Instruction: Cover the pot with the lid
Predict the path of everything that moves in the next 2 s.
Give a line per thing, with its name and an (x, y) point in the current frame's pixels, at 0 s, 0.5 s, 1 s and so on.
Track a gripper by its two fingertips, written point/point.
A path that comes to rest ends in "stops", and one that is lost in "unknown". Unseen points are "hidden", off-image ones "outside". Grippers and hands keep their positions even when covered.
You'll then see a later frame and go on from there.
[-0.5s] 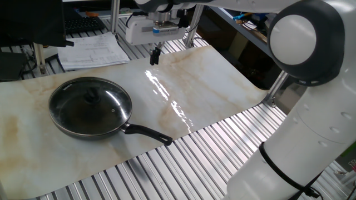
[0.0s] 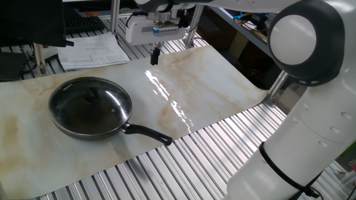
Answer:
robot gripper: (152, 64)/(156, 64) (146, 68)/(150, 67) (145, 67)/(149, 66) stops

